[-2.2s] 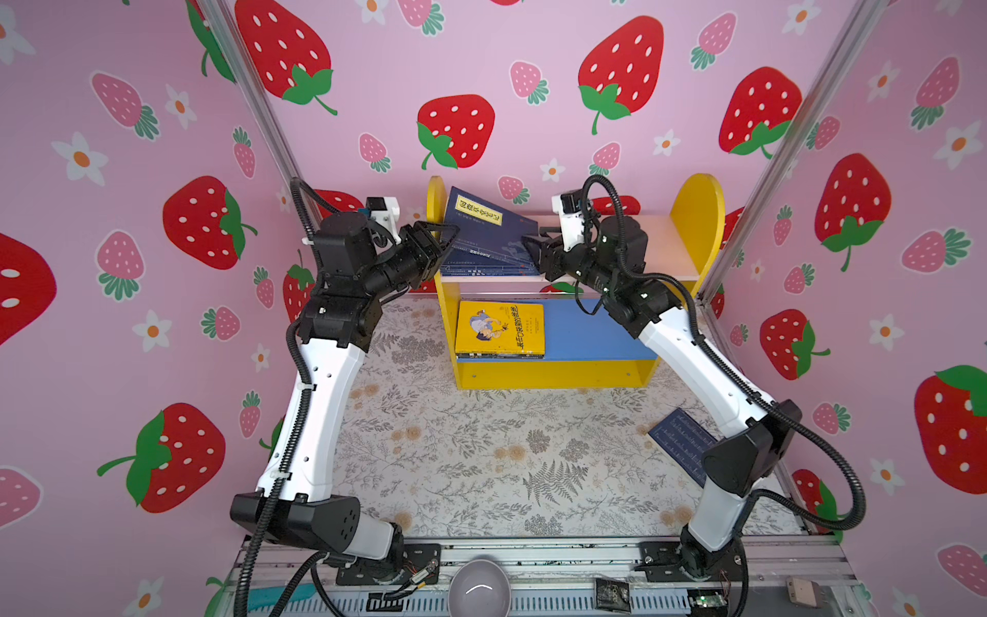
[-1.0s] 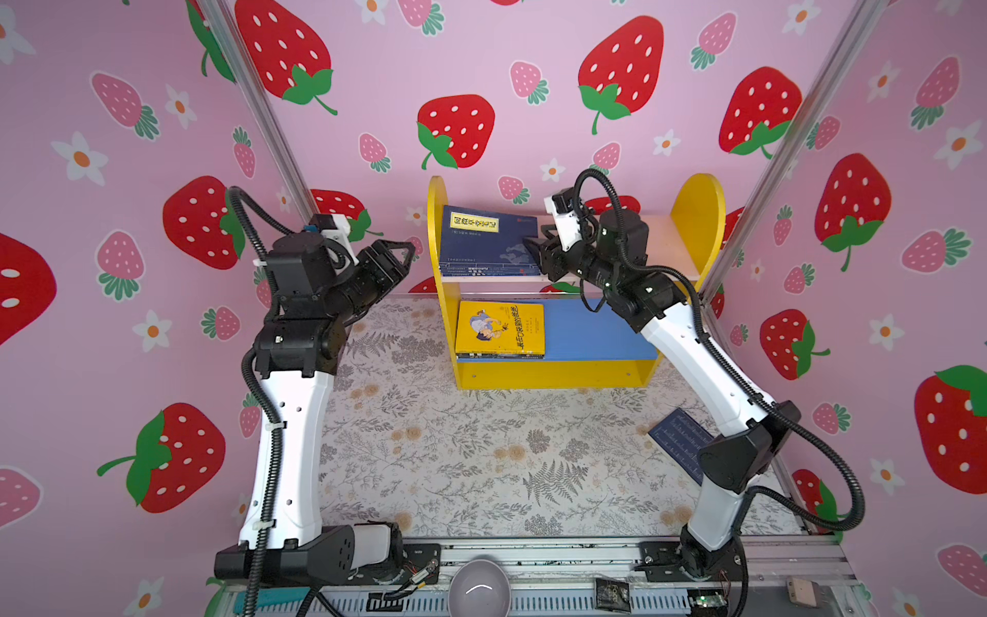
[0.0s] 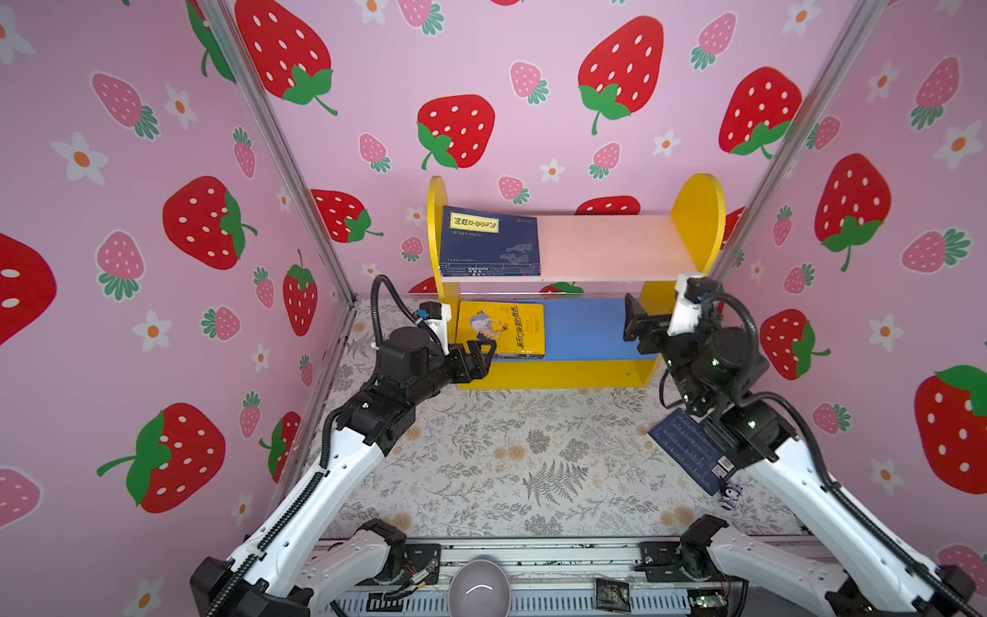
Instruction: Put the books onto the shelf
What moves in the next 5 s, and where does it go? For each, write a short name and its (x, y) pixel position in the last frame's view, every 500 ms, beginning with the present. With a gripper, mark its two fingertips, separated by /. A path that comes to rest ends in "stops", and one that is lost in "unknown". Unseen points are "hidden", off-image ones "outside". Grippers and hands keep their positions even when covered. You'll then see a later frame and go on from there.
blue book with two-character title label: (692, 450) (692, 450) (692, 450) (675, 439) (650, 427) (617, 426) (595, 429) stops
robot's left gripper: (467, 341)/(496, 339) (546, 387)/(574, 398) (557, 393)/(585, 405) (560, 392)/(588, 403) (566, 405)/(593, 413) (565, 417)/(593, 421) (560, 418)/(588, 417) (563, 424)/(588, 417) (567, 434)/(591, 426) (570, 434)/(594, 426) (567, 431)/(588, 420)
robot's right gripper: (629, 295)/(676, 292) (697, 393)/(737, 419) (722, 433)/(753, 468) (703, 426)/(730, 453) (660, 404)/(684, 418) (628, 404)/(650, 413) (607, 409)/(626, 416) stops

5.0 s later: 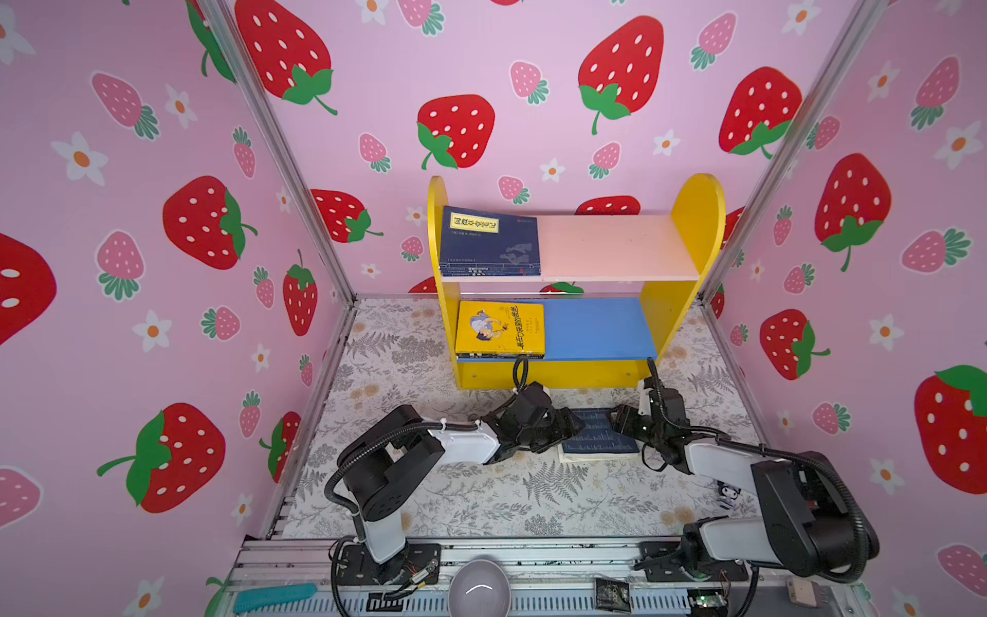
blue book with two-character title label: (598, 432) (594, 427) (594, 423) (592, 421) (589, 419) (586, 415) (583, 410) (568, 391) (556, 380) (549, 357) (539, 317)
robot's left gripper: (567, 431)/(588, 420) (565, 427)/(583, 413) (571, 417)/(585, 404) (569, 413)/(580, 397) (574, 419)/(583, 407) (580, 415)/(582, 413) (580, 414)/(582, 414) (548, 387)/(549, 389) (532, 385)/(533, 389) (528, 379)/(529, 383) (440, 313)/(488, 335)
robot's right gripper: (607, 414)/(626, 421) (603, 411)/(620, 417) (601, 410)/(618, 416) (601, 411)/(617, 416) (601, 410)/(617, 416) (598, 410)/(617, 417) (604, 386)/(626, 391) (629, 360)/(635, 337) (599, 367)/(594, 324) (583, 365)/(582, 361) (581, 331)/(582, 327)

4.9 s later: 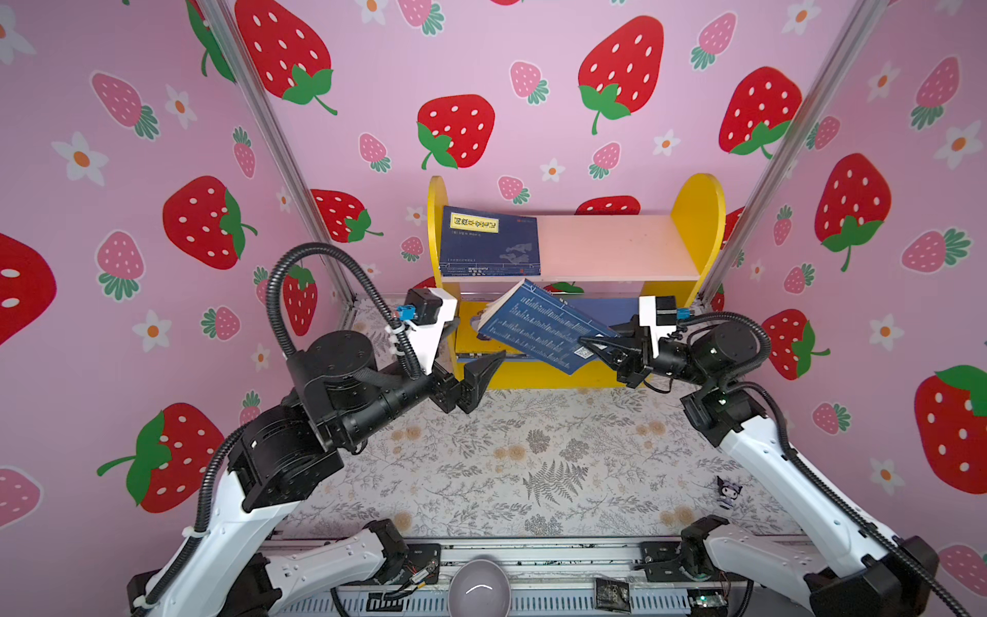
blue book with two-character title label: (543, 325) (526, 282) (483, 288) (520, 255) (527, 251) (517, 258) (509, 261) (499, 258) (480, 235) (462, 213) (471, 208)
robot's left gripper: (465, 317)/(507, 349) (400, 319)/(446, 321) (392, 299)/(438, 295) (411, 264)/(444, 246) (457, 259)/(471, 241) (405, 246)/(416, 230) (433, 247)/(440, 231) (477, 249)/(481, 242) (465, 247)/(467, 245) (424, 208)/(426, 208) (425, 204)/(426, 205)
robot's right gripper: (579, 338)/(580, 333) (556, 305)/(559, 299) (501, 310)/(502, 308) (547, 284)/(551, 282) (543, 288)/(547, 286) (532, 292)/(535, 289) (522, 293)/(524, 291) (517, 294)/(519, 292) (513, 301)/(534, 280) (553, 276)/(594, 228) (531, 273)/(520, 258)

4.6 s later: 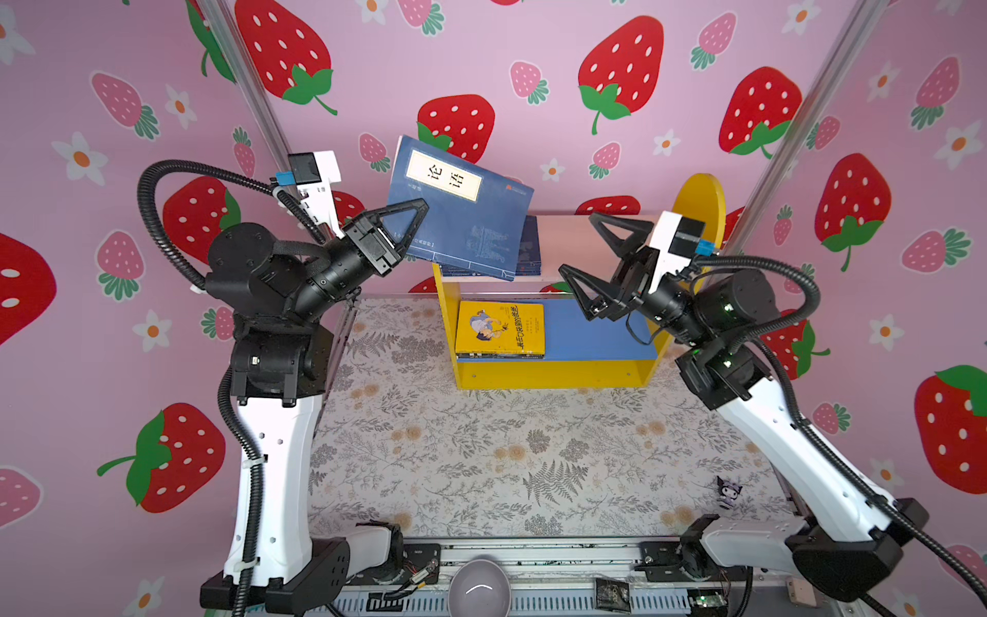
blue book with two-character title label: (458, 208) (474, 208) (490, 208) (506, 205) (521, 188) (521, 197) (505, 201) (489, 204) (492, 213) stops
robot's left gripper: (423, 207)/(424, 207) (428, 205)/(429, 206) (453, 206)/(454, 208) (462, 210)/(464, 212) (443, 221)/(471, 252) (472, 222)/(480, 231) (466, 204)/(468, 204) (463, 212)/(465, 210) (464, 223)/(466, 221) stops
robot's right gripper: (562, 264)/(590, 217) (535, 272)/(521, 256) (539, 275)/(523, 258) (531, 260)/(528, 258) (551, 240)/(549, 238) (552, 246)/(550, 244) (573, 216)/(583, 205) (570, 200)/(601, 190) (529, 213)/(560, 196) (523, 217)/(553, 198) (516, 227)/(545, 207)

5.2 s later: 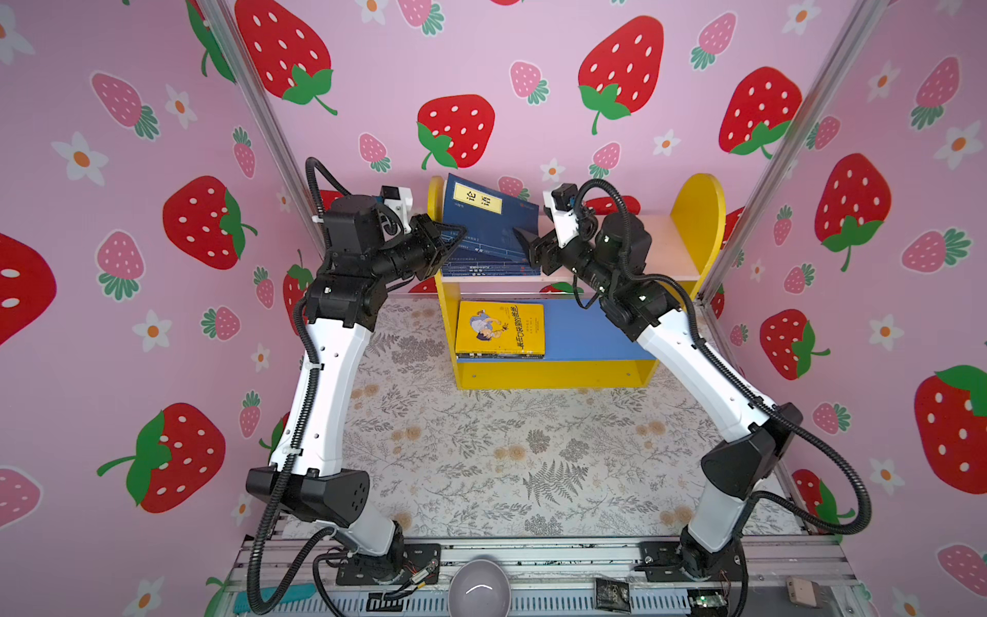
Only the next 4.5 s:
robot's left gripper: (463, 230)/(465, 228) (464, 231)/(466, 229) (464, 235)/(466, 233) (461, 242)/(468, 231) (400, 217)/(412, 202) (395, 252)/(414, 239) (369, 311)/(403, 293) (373, 379)/(410, 365) (378, 396)/(414, 386) (381, 383)/(416, 374)
robot's right gripper: (514, 229)/(543, 209) (515, 228)/(545, 208) (514, 232)/(543, 213) (517, 232)/(546, 213) (515, 236)/(544, 218) (510, 240)/(539, 219) (567, 263)/(616, 236) (687, 350)/(737, 364) (690, 385)/(733, 403) (683, 385)/(723, 401)

